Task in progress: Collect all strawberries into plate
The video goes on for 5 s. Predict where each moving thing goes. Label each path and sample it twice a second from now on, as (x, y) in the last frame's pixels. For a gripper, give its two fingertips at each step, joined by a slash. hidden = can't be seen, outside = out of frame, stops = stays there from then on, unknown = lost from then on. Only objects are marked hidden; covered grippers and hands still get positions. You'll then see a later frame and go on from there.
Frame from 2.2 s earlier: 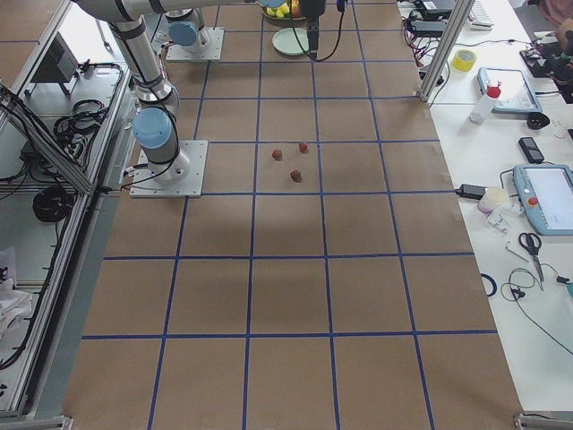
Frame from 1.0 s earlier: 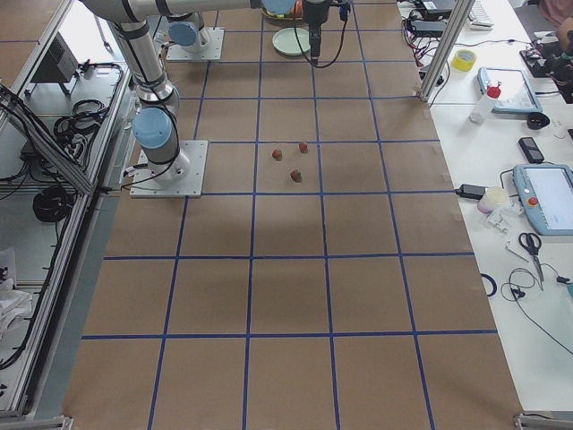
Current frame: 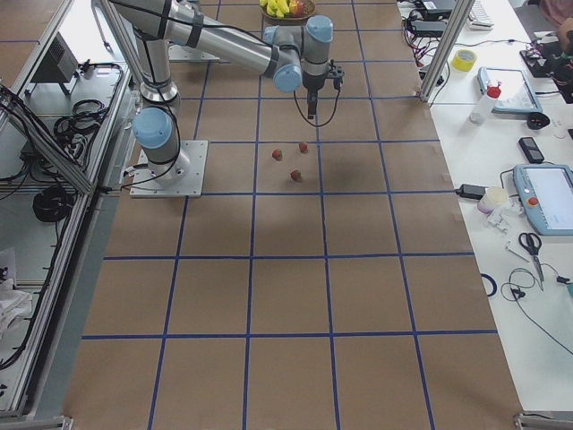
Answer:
red strawberry: (304, 148) (304, 148) (305, 147) (306, 145) (304, 129) (304, 108) (304, 90) hidden hidden hidden hidden
robot's left gripper: outside outside outside outside outside outside outside outside outside outside/(311, 10) (306, 46)/(310, 57)
robot's right gripper: (310, 102)/(310, 118) (307, 130)/(309, 147) (302, 139)/(304, 155) (302, 144)/(303, 152) (306, 126)/(306, 133) (303, 103)/(301, 110) (308, 89)/(305, 95) (307, 85)/(302, 96) (309, 85)/(306, 101) (307, 112)/(307, 129) (293, 136)/(294, 154)

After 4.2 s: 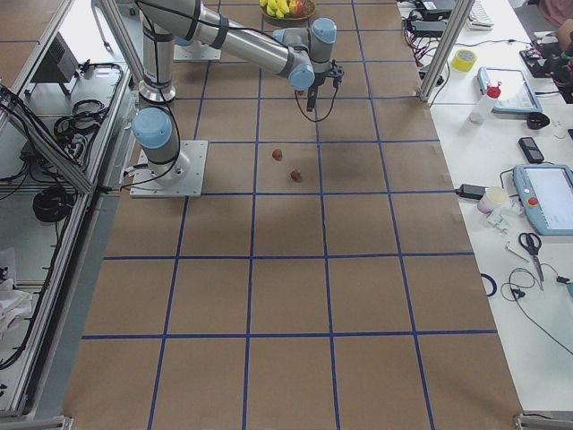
red strawberry: hidden hidden (301, 90) (302, 91) (303, 91) (305, 88) (311, 72) (317, 57) hidden hidden hidden
red strawberry: (278, 155) (278, 155) (278, 155) (278, 155) (278, 154) (278, 150) (282, 132) (286, 114) (292, 96) (295, 88) (295, 89)
robot's left gripper: outside (308, 21)/(313, 31) (305, 59)/(309, 70) (304, 78)/(308, 89) (303, 85)/(306, 96) (302, 88)/(304, 97) (303, 89)/(305, 94) (316, 59)/(317, 64) (318, 34)/(318, 39) (305, 32)/(305, 36) (301, 37)/(300, 41)
robot's right gripper: (311, 94)/(309, 110) (302, 123)/(303, 141) (285, 143)/(287, 160) (278, 148)/(280, 163) (276, 153)/(277, 159) (279, 150)/(280, 156) (286, 132)/(285, 138) (289, 110)/(287, 116) (297, 90)/(295, 96) (299, 85)/(296, 92) (307, 83)/(303, 98)

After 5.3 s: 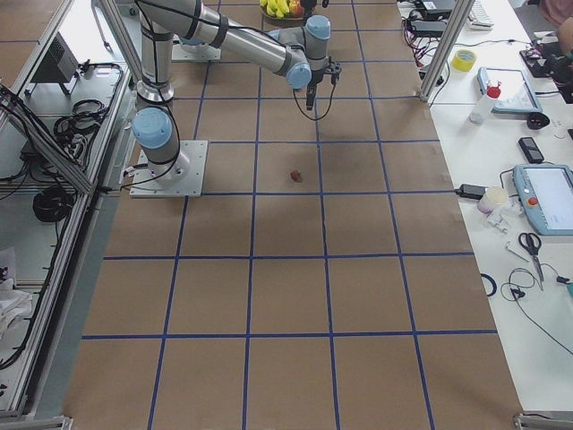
red strawberry: hidden hidden hidden hidden (295, 90) (299, 81) (305, 68) (310, 59) hidden hidden hidden
red strawberry: (295, 176) (295, 176) (295, 176) (295, 176) (295, 176) (294, 161) (292, 142) (291, 122) (292, 100) (294, 85) (294, 85)
robot's left gripper: (307, 28)/(305, 37) (306, 41)/(308, 52) (298, 66)/(298, 78) (297, 79)/(296, 91) (296, 86)/(295, 95) (296, 89)/(295, 93) (303, 82)/(302, 86) (312, 53)/(312, 57) (310, 32)/(309, 36) (299, 35)/(298, 40) (306, 24)/(305, 36)
robot's right gripper: (311, 93)/(309, 109) (307, 127)/(310, 144) (302, 153)/(305, 173) (296, 161)/(298, 180) (294, 168)/(296, 180) (294, 173)/(295, 179) (294, 155)/(294, 162) (292, 116)/(291, 122) (299, 87)/(297, 93) (295, 81)/(292, 88) (303, 74)/(299, 90)

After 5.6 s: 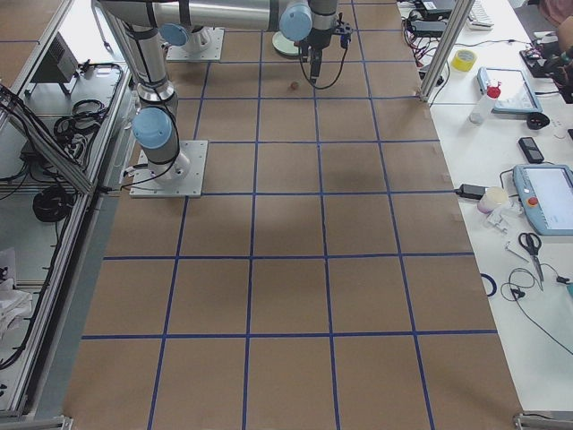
red strawberry: (294, 85) (294, 86) (295, 87) hidden hidden hidden hidden hidden (288, 35) stops
robot's left gripper: (304, 50)/(305, 62) (296, 73)/(296, 85) (295, 81)/(295, 92) (295, 85)/(295, 90) (308, 66)/(308, 70) (313, 33)/(313, 37) (305, 26)/(305, 30) (299, 32)/(299, 35) (303, 20)/(302, 29) outside/(310, 4) outside
robot's right gripper: (313, 66)/(313, 83) (314, 38)/(315, 56) (314, 34)/(316, 51) (314, 34)/(316, 52) (314, 34)/(316, 51) (313, 34)/(316, 51) (313, 33)/(315, 51) (313, 33)/(315, 51) (313, 33)/(316, 51) (313, 35)/(316, 52) (318, 45)/(320, 63)

